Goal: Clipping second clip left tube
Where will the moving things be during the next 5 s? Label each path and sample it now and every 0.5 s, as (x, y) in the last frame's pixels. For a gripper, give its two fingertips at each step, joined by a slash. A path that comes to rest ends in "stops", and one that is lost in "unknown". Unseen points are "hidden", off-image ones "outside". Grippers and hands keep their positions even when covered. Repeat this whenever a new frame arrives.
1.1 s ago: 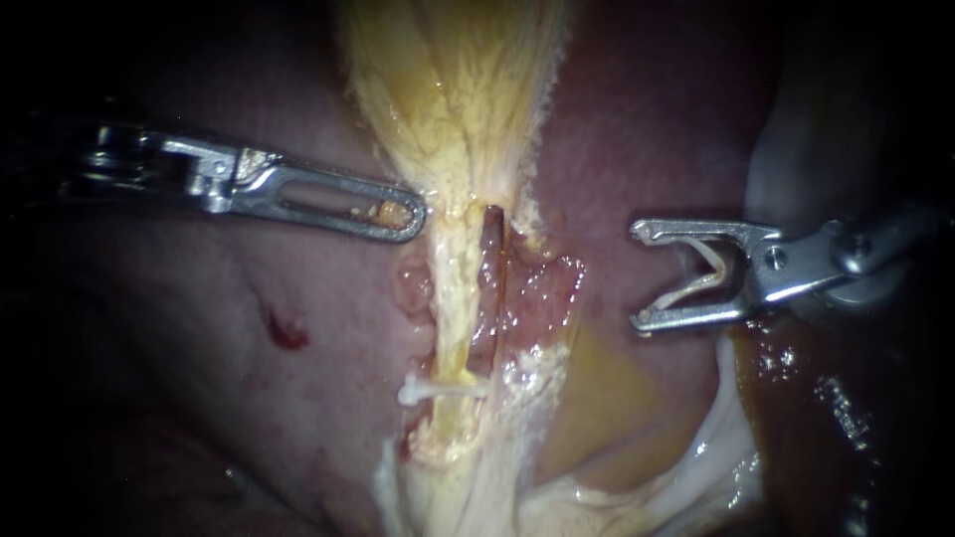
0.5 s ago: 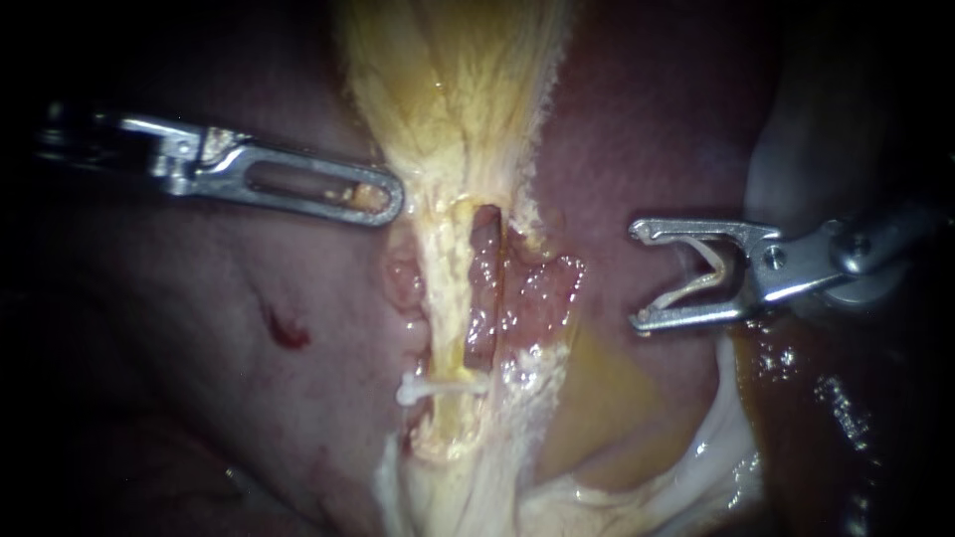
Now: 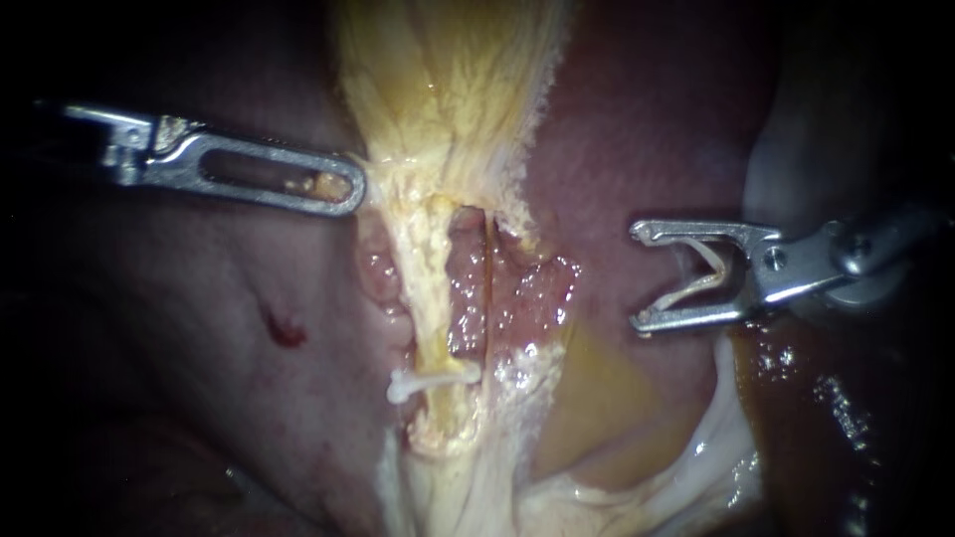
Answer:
white surgical clip: (683, 277) (613, 307) (519, 357) (500, 361) (485, 369) (463, 381) (438, 393) (414, 405) (406, 431) (405, 439) (400, 436)
white surgical clip: (433, 380) (433, 380) (433, 380) (435, 378) (434, 379) (429, 384) (420, 394) (411, 404) (403, 422) (403, 431) (405, 431)
pale yellow duct: (431, 310) (431, 310) (431, 310) (431, 310) (431, 310) (428, 313) (421, 321) (413, 328) (408, 342) stops
right gripper: (631, 231)/(634, 325) (564, 261)/(563, 359) (477, 317)/(474, 408) (455, 323)/(454, 408) (443, 332)/(439, 415) (422, 344)/(420, 427) (390, 358)/(398, 440) (359, 372)/(376, 452) (346, 397)/(370, 484) (345, 413)/(368, 486) (340, 432)/(353, 459)

